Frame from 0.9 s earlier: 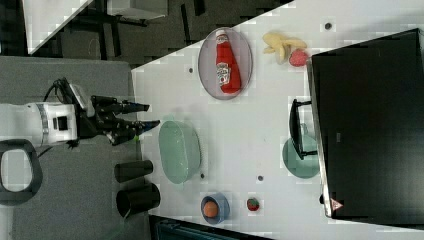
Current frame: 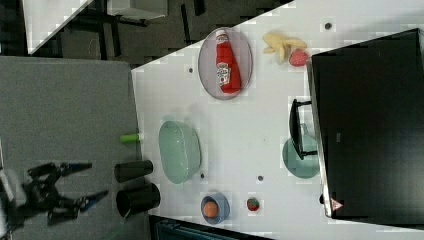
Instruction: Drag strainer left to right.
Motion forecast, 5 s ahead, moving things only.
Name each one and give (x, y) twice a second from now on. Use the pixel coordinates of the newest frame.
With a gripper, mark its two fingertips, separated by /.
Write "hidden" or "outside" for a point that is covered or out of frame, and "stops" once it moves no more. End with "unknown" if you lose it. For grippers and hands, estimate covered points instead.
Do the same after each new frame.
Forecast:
green oval strainer: (179, 151) (179, 151) (179, 151) (179, 151) (181, 151) (185, 150) (193, 147) (202, 144) (218, 142) (233, 140) (249, 140)
black two-finger gripper: (92, 165)/(109, 192) (128, 160)/(136, 184) (149, 157)/(155, 180) (172, 149)/(176, 171) (184, 144)/(187, 168) (193, 140)/(196, 167) (203, 136)/(205, 163) (214, 131)/(216, 160) (228, 126)/(230, 157) (244, 123)/(246, 155) (266, 122)/(268, 157)

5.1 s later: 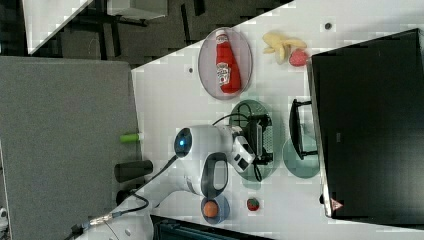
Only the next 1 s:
black two-finger gripper: (271, 122)/(273, 157) (257, 124)/(263, 153) (206, 133)/(216, 161)

